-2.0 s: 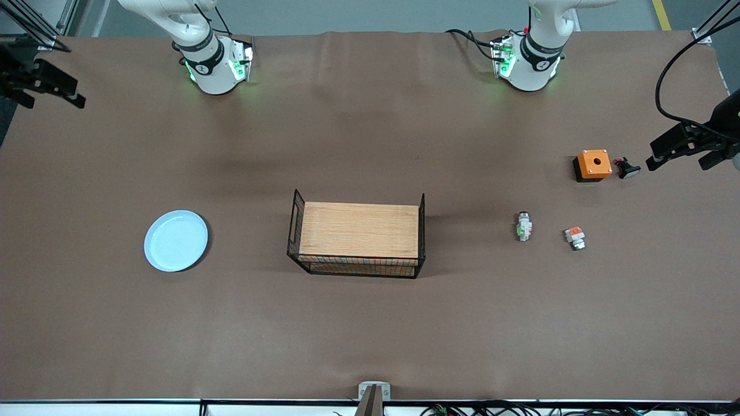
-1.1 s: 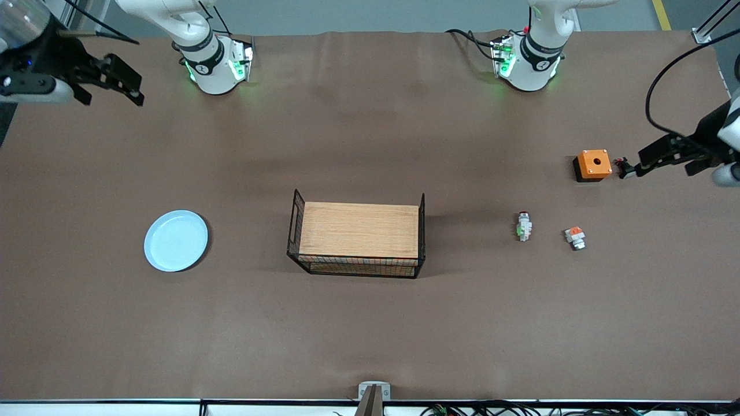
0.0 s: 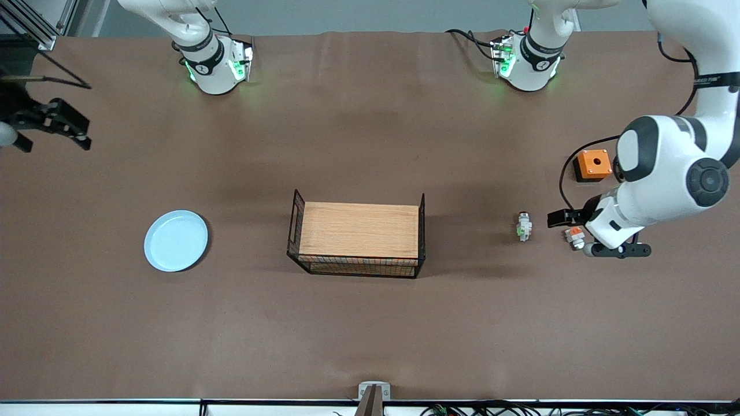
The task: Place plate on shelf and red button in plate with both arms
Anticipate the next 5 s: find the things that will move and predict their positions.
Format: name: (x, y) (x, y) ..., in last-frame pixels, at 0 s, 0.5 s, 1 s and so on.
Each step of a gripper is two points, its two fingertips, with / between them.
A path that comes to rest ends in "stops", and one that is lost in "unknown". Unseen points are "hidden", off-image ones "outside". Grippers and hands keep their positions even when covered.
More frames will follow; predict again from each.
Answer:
red button with white-green body: (524, 226) (524, 226) (524, 226) (524, 226) (524, 226) (529, 226) (549, 223) (576, 220) (588, 221) stops
robot's left gripper: (549, 225)/(583, 225) (526, 237)/(558, 239) (514, 233)/(545, 237) (510, 232)/(538, 237) (514, 232)/(530, 235) (520, 231)/(530, 233) (536, 236)/(547, 237) (565, 232)/(578, 233) (583, 233)/(596, 234) (580, 233)/(594, 234) (577, 234)/(591, 235)
robot's right gripper: (31, 148)/(86, 146) (15, 156)/(66, 153) (24, 153)/(73, 149) (10, 141)/(62, 137) (22, 146)/(72, 141) (49, 173)/(92, 173) (75, 226)/(110, 229) (109, 243)/(140, 246) (126, 244)/(155, 245) (135, 241)/(157, 241) (144, 242)/(149, 242)

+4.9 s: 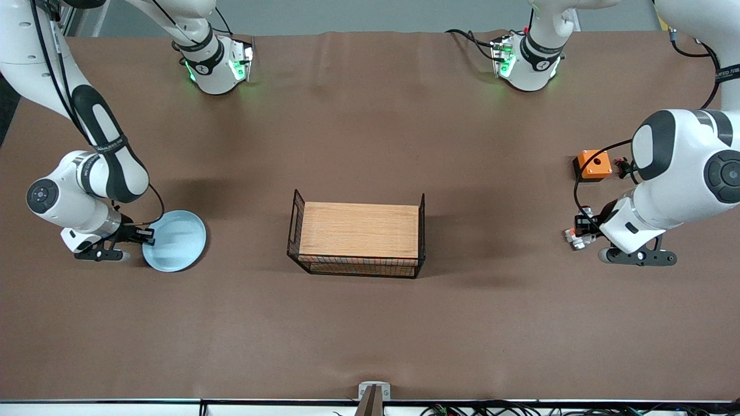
light blue plate: (175, 242) (173, 244) (150, 223) (147, 194) (203, 187) (269, 199) (336, 212) (356, 220) (361, 223) stops
red button with white-green body: (587, 223) (586, 224) (586, 224) (586, 224) (586, 224) (586, 224) (586, 224) (585, 225) (569, 215) (517, 197) (473, 182)
robot's left gripper: (578, 234)/(591, 235) (576, 234)/(590, 235) (576, 234)/(590, 235) (576, 234)/(589, 235) (576, 234)/(589, 235) (576, 234)/(589, 235) (576, 234)/(589, 235) (575, 235)/(588, 236) (565, 227)/(579, 226) (512, 213)/(525, 207) (466, 192)/(476, 183)
robot's right gripper: (143, 242)/(151, 242) (142, 242)/(144, 243) (118, 214)/(119, 214) (113, 165)/(113, 166) (192, 147)/(193, 148) (281, 153)/(281, 154) (337, 177)/(337, 178) (358, 188)/(358, 189) (361, 190)/(361, 191) (359, 192)/(359, 193) (356, 189)/(355, 201)

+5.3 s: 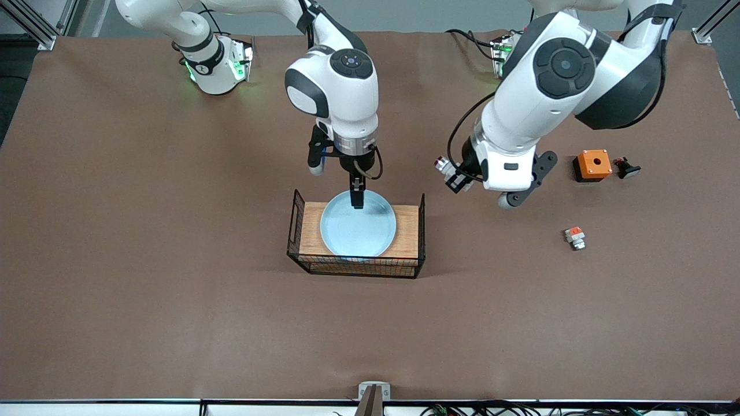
red button with white-green body: (452, 173) (434, 175) (416, 185) (396, 199) (375, 213) (365, 220) stops
robot's left gripper: (452, 187)/(461, 177) (436, 189)/(444, 178) (423, 198)/(429, 186) (395, 206)/(396, 193) (381, 224)/(380, 211) (371, 227)/(370, 215) (369, 230)/(368, 217) (367, 242)/(366, 209) (400, 246)/(397, 209) (455, 229)/(458, 189) (505, 202)/(528, 168)
robot's right gripper: (360, 183)/(358, 207) (352, 179)/(359, 209) (279, 179)/(309, 205) (124, 180)/(172, 189) (29, 169)/(81, 170) (14, 165)/(66, 167) (8, 161)/(61, 163) (24, 152)/(75, 153) (28, 158)/(78, 158) (21, 144)/(73, 144) (18, 130)/(70, 131)

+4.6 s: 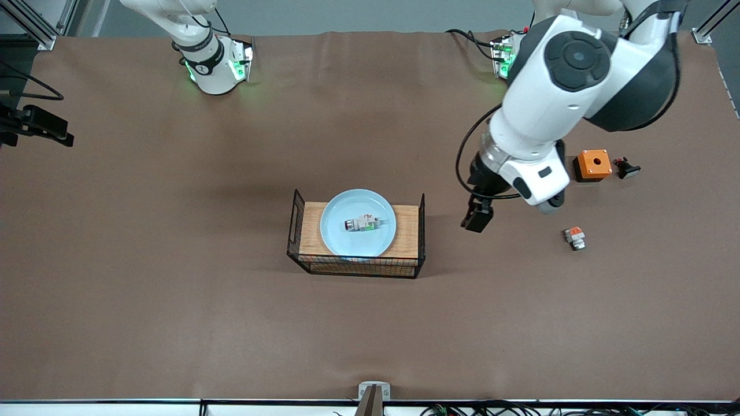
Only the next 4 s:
robot's left gripper: (465, 225)/(470, 185) (517, 196)/(544, 164) (613, 165)/(652, 148) (663, 158)/(705, 149) (653, 160)/(695, 152) (649, 164)/(692, 158) (663, 165)/(707, 158) stops
robot's right gripper: (19, 141)/(71, 142) (19, 127)/(71, 128) (24, 124)/(77, 123) (27, 128)/(77, 126) (29, 128)/(78, 126) (32, 120)/(80, 119) (29, 121)/(78, 120) (31, 122)/(80, 121) (36, 123)/(84, 121)

